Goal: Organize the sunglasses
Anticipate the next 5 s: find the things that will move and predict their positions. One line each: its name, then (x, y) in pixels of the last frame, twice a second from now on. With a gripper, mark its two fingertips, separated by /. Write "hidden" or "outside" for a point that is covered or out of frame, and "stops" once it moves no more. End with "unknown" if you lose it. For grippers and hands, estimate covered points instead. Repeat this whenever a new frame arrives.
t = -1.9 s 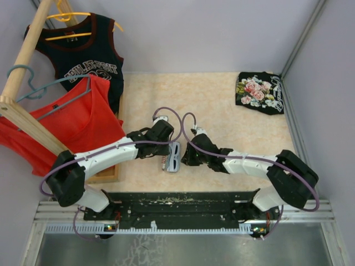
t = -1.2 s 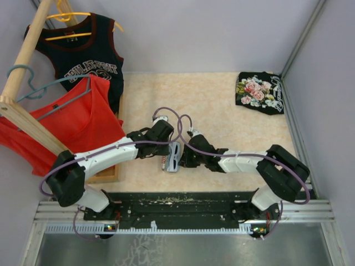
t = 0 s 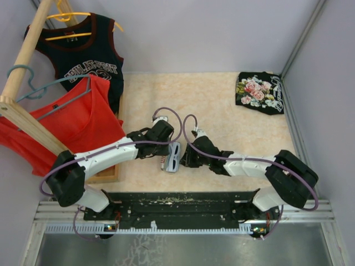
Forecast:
robot's right gripper: (180, 162)/(182, 162) (182, 165)/(182, 165) (180, 166)/(180, 166) (180, 166)/(180, 166) (178, 165)/(179, 165) (178, 165)/(178, 165) (176, 163)/(176, 163) (176, 163)/(176, 163) (175, 164)/(176, 164) (175, 164)/(176, 164) (173, 159)/(174, 159)

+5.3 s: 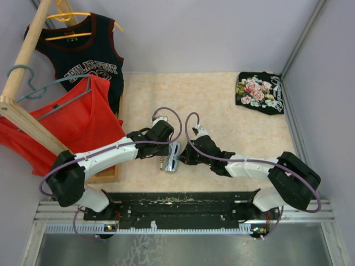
robot's left gripper: (162, 151)/(167, 151) (162, 151)/(168, 151) (163, 151)/(169, 151) (164, 151)/(169, 151) (166, 151)/(170, 151) (166, 151)/(172, 152) (168, 151)/(173, 151) (170, 155)/(176, 156) (164, 148)/(172, 149) (156, 136)/(165, 139) (136, 140)/(152, 145)
robot's right gripper: (178, 158)/(178, 158) (182, 159)/(184, 159) (180, 159)/(182, 159) (179, 158)/(181, 158) (178, 158)/(180, 158) (178, 157)/(179, 157) (177, 157)/(179, 157) (177, 156)/(178, 156) (183, 153)/(185, 153) (205, 139)/(209, 138) (232, 144)/(246, 140)

